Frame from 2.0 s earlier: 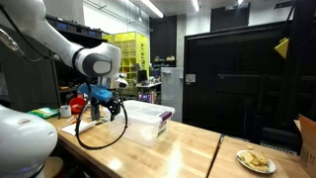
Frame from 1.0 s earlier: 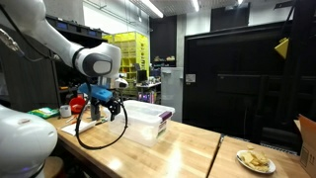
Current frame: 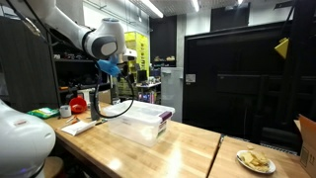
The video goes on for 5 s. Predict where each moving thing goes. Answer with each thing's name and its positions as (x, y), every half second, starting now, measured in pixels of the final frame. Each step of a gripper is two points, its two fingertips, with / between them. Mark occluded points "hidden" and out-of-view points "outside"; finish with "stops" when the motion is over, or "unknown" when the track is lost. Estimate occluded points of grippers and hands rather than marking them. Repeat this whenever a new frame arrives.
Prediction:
gripper: (132, 88)/(122, 83) (144, 93)/(135, 89) (153, 89)/(144, 86) (160, 93)/(151, 90) (163, 100)/(154, 98) (163, 104)/(155, 102) (167, 105)/(159, 102) (165, 108)/(156, 105) (167, 108)/(156, 106) (165, 111)/(154, 108) (167, 114)/(156, 110)

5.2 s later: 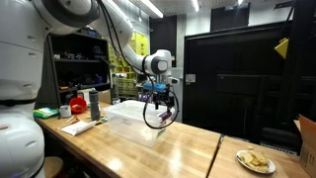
gripper: (169, 113)/(158, 110) (171, 113)/(160, 109) (174, 113)/(163, 110) (177, 114)/(166, 110) (179, 115)/(168, 111) (177, 110)/(165, 107) (174, 113)/(162, 109) (172, 119)/(160, 115) stops

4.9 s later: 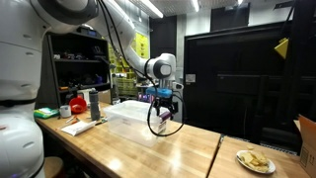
clear plastic storage bin with lid and purple latch: (140, 122) (140, 122) (142, 122) (135, 122) (121, 121) (109, 121) stops
flat white packet: (78, 128) (78, 128) (78, 128) (77, 128) (74, 128) (72, 128) stops
gripper: (171, 120)/(159, 116) (173, 120)/(161, 116) (171, 118)/(165, 116) (168, 119)/(164, 116) (147, 116)/(143, 112) (130, 102)/(127, 97) (135, 97)/(132, 90) (150, 99)/(140, 89) (152, 101)/(141, 93) (150, 102)/(139, 94) (150, 102)/(139, 94)

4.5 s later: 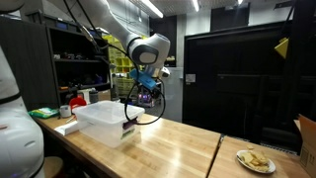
gripper: (150, 102)/(139, 95) (150, 102)/(139, 94) (151, 104)/(140, 96) (155, 116)/(144, 109) (153, 125)/(141, 118) (147, 123)/(134, 115) (136, 125)/(123, 113) (136, 127)/(124, 115) (137, 129)/(126, 118) (136, 130)/(125, 120) (138, 126)/(127, 116)

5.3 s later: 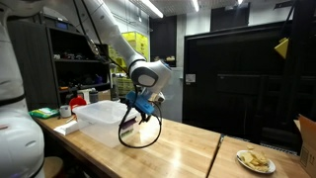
gripper: (139, 124)/(128, 114) (135, 127)/(124, 116) (130, 126)/(119, 114) (131, 126)/(120, 114) (131, 126)/(120, 114) (131, 126)/(120, 114) (131, 126)/(120, 114) (130, 126)/(120, 114) (131, 123)/(122, 109) (129, 125)/(121, 110) (134, 124)/(127, 110)

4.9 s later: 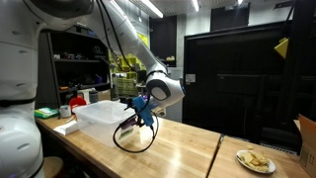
clear plastic storage bin with lid and purple latch: (108, 123) (108, 123) (108, 123) (107, 123) (106, 123) (103, 124) (100, 128) (99, 130) stops
gripper: (132, 125)/(125, 111) (139, 121)/(132, 109) (139, 120)/(134, 111) (138, 116)/(136, 112) (139, 115)/(136, 111) (138, 110)/(134, 106) (137, 112)/(132, 108) (135, 112)/(134, 111) (138, 115)/(130, 109) (141, 117)/(129, 108) (145, 115)/(132, 108)

